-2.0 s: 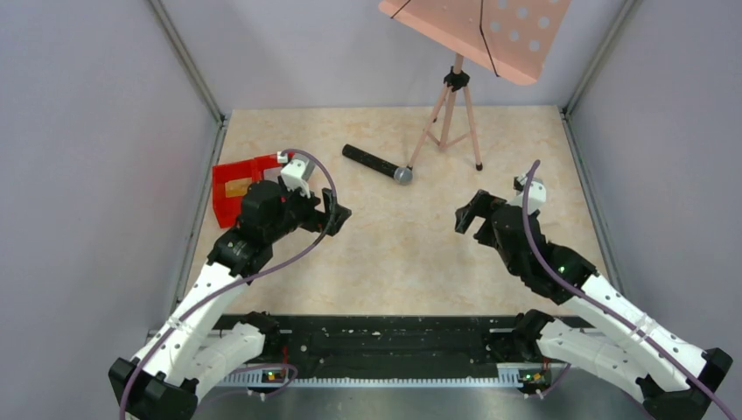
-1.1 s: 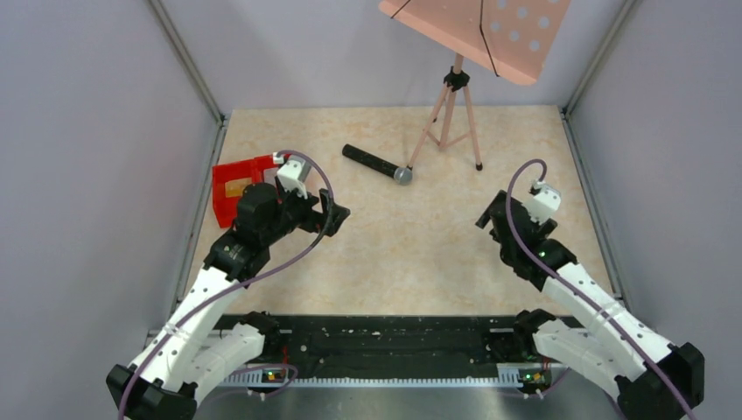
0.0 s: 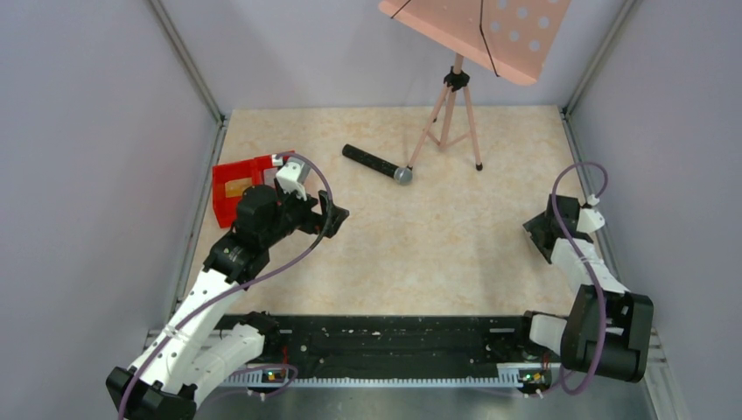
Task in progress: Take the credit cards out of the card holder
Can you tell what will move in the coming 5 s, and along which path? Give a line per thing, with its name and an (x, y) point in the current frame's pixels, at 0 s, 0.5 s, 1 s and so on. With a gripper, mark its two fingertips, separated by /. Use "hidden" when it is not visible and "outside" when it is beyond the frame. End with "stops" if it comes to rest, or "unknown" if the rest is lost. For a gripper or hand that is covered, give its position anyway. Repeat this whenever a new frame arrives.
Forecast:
beige card holder: hidden hidden hidden hidden (510, 213) (510, 213) (510, 213) (497, 217) (452, 227) hidden hidden
robot's left gripper: (318, 201)/(347, 211) (318, 201)/(347, 211) (317, 200)/(346, 210) (316, 200)/(345, 209) (316, 201)/(345, 210) (316, 201)/(345, 211) (316, 201)/(345, 211) (315, 201)/(344, 211) (314, 205)/(343, 210) (320, 218)/(347, 216) (327, 232)/(352, 226)
robot's right gripper: (534, 230)/(547, 249) (533, 225)/(548, 246) (526, 225)/(537, 237) (472, 226)/(482, 234) (502, 213)/(511, 217) (514, 214)/(526, 218) (511, 215)/(522, 218) (506, 213)/(506, 213) (454, 224)/(454, 224) (413, 259)/(413, 259) (402, 271)/(404, 270)

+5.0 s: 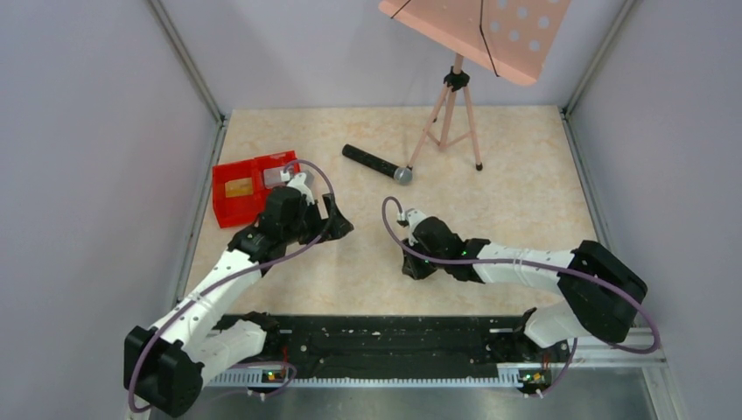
robot's left gripper: (327, 231)/(352, 226) (333, 234)/(356, 229) (337, 235)/(360, 230) (342, 234)/(363, 230) (340, 233)/(361, 229) (338, 233)/(359, 229) (337, 236)/(359, 232) (338, 238)/(359, 233) (339, 238)/(360, 233) (341, 240)/(362, 235) (355, 250)/(372, 245)
robot's right gripper: (404, 270)/(405, 269) (400, 278)/(403, 277) (394, 284)/(401, 281) (400, 274)/(415, 269) (424, 262)/(442, 255) (416, 266)/(434, 256) (415, 271)/(433, 261) (414, 273)/(435, 261) (415, 273)/(435, 260) (411, 271)/(427, 262) (401, 271)/(415, 265)

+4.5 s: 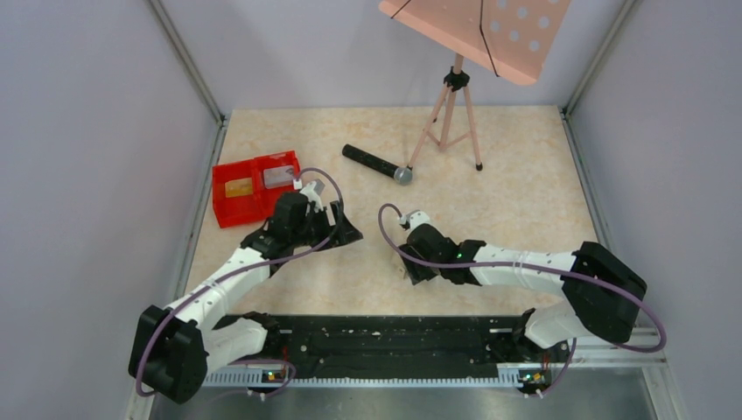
robot's left gripper: (342, 240)/(362, 235) (356, 252)/(373, 246) (379, 270)/(393, 263) (391, 278)/(402, 271) (397, 272)/(403, 269) (391, 274)/(398, 272) (387, 267)/(400, 264) (393, 269)/(409, 267) (395, 276)/(398, 276) (393, 274)/(393, 274) (397, 268)/(397, 268)
robot's right gripper: (410, 271)/(426, 262) (401, 271)/(415, 265) (400, 269)/(416, 263) (407, 272)/(418, 268) (415, 266)/(425, 263) (419, 261)/(430, 259) (425, 261)/(437, 259) (429, 260)/(441, 258) (424, 264)/(438, 261) (410, 272)/(433, 264) (406, 271)/(428, 261)

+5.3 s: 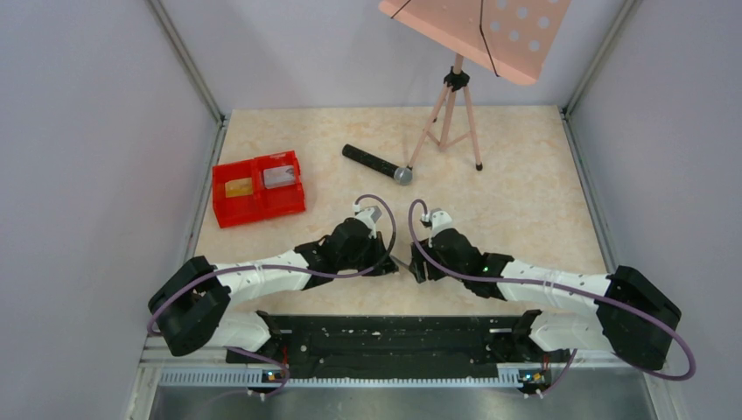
robot's left gripper: (397, 268)/(397, 268) (394, 272)/(394, 272) (387, 277)/(387, 277) (388, 275)/(388, 275) (387, 273)/(387, 273) stops
robot's right gripper: (411, 266)/(429, 258) (419, 257)/(436, 252) (431, 250)/(446, 247) (431, 256)/(444, 255) (429, 259)/(442, 258) (419, 262)/(431, 260) (404, 264)/(423, 258) (405, 266)/(423, 259) (410, 260)/(426, 255) (422, 253)/(436, 250) (404, 243)/(419, 239)

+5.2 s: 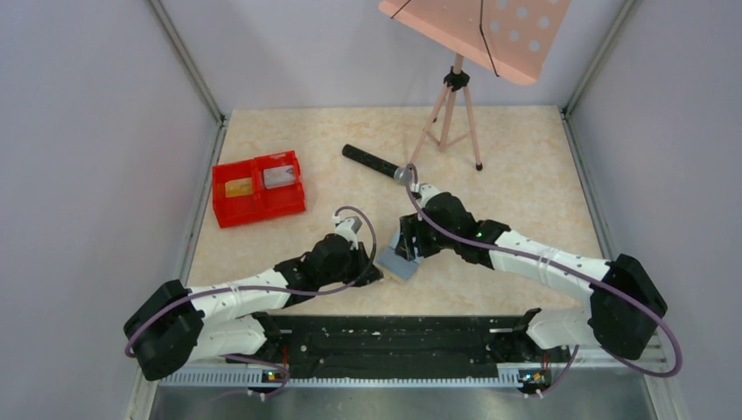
gold credit card: hidden hidden hidden hidden hidden (397, 262) (396, 262) (389, 266) (379, 266) stops
robot's left gripper: (382, 275)/(382, 275) (382, 274)/(382, 274) (382, 273)/(382, 273) (382, 273)/(382, 273) (382, 273)/(382, 273) (381, 272)/(381, 272) (380, 273)/(380, 273) (365, 276)/(365, 276) (350, 260)/(357, 259) (368, 258)/(373, 257) (369, 271)/(370, 271)
robot's right gripper: (396, 251)/(413, 245) (394, 262)/(411, 254) (393, 267)/(410, 258) (394, 268)/(411, 259) (395, 267)/(412, 259) (401, 254)/(418, 247) (407, 249)/(423, 243) (423, 246)/(439, 243) (408, 251)/(419, 248) (393, 251)/(400, 250) (389, 258)/(395, 258)

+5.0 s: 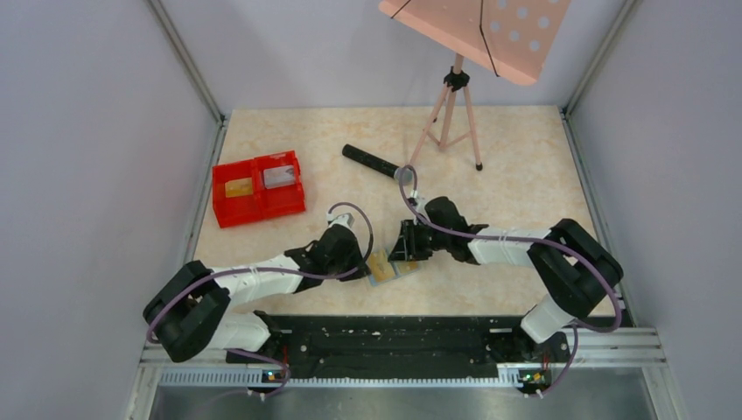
gold credit card: (380, 268) (381, 268) (382, 268) (383, 266) (397, 259) (407, 259) (405, 263) (401, 265) (401, 265) (401, 265) (375, 236)
robot's left gripper: (369, 272)/(370, 271) (370, 275)/(370, 274) (370, 275)/(371, 275) (371, 275)/(372, 275) (372, 275)/(372, 274) (365, 264)/(383, 262) (384, 246)/(395, 249) (391, 255)/(398, 258) (383, 247)/(391, 251) (390, 253)/(393, 254) (369, 229)/(369, 229)
robot's right gripper: (389, 258)/(395, 258) (389, 262)/(395, 262) (389, 263)/(393, 263) (391, 264)/(391, 264) (404, 257)/(404, 257) (420, 251)/(420, 251) (413, 262)/(413, 262) (412, 261)/(412, 261) (412, 261)/(412, 261) (411, 262)/(411, 262) (410, 255)/(414, 249)

